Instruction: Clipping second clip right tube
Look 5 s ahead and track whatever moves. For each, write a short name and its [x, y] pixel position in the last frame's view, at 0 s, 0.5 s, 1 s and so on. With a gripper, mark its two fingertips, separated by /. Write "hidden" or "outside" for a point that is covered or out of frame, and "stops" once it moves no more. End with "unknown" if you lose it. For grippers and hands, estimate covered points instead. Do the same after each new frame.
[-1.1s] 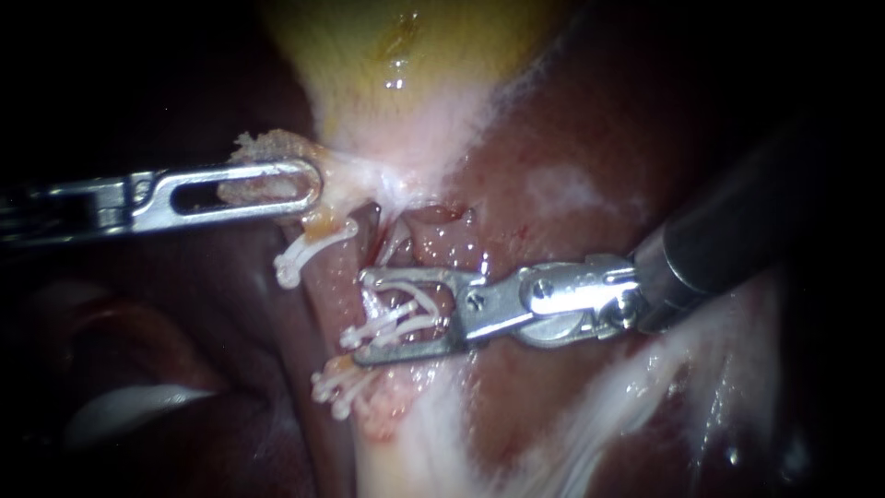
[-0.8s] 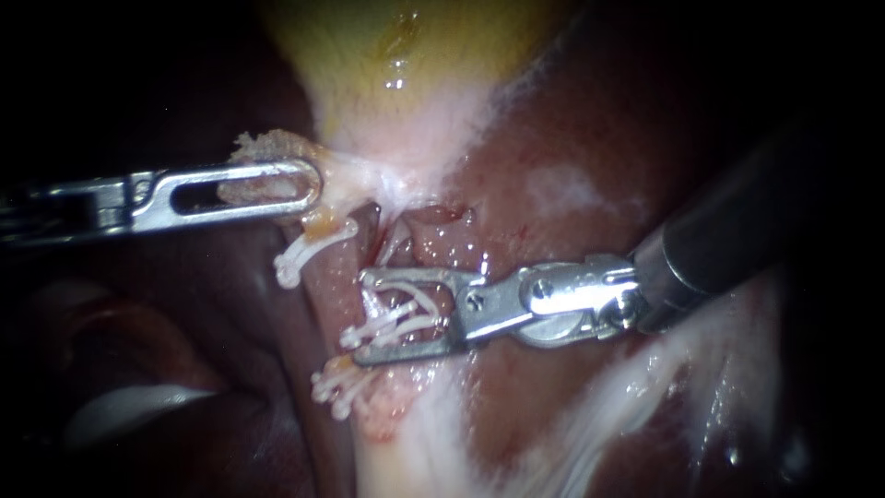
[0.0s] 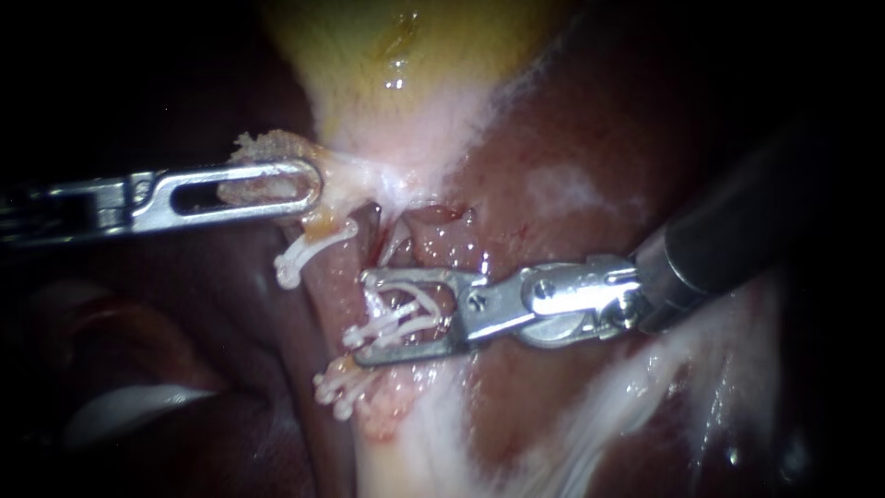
white surgical clip: [409, 308] [423, 306] [442, 310] [439, 310] [436, 310] [430, 311] [420, 318] [417, 324] [413, 331] stops
white surgical clip: [380, 325] [391, 325] [402, 321] [403, 325] [403, 330] [404, 334] [405, 335] [403, 335] stops
thin pink tube: [375, 277] [386, 277] [404, 277] [407, 277] stops
right gripper: [366, 278]/[357, 358] [380, 275]/[372, 354] [401, 279]/[397, 353] [398, 280]/[393, 354] [395, 280]/[389, 355] [390, 283]/[383, 357] [377, 292]/[373, 367] [370, 299]/[373, 376] [363, 306]/[370, 380] [359, 308]/[365, 376] [356, 322]/[358, 355]

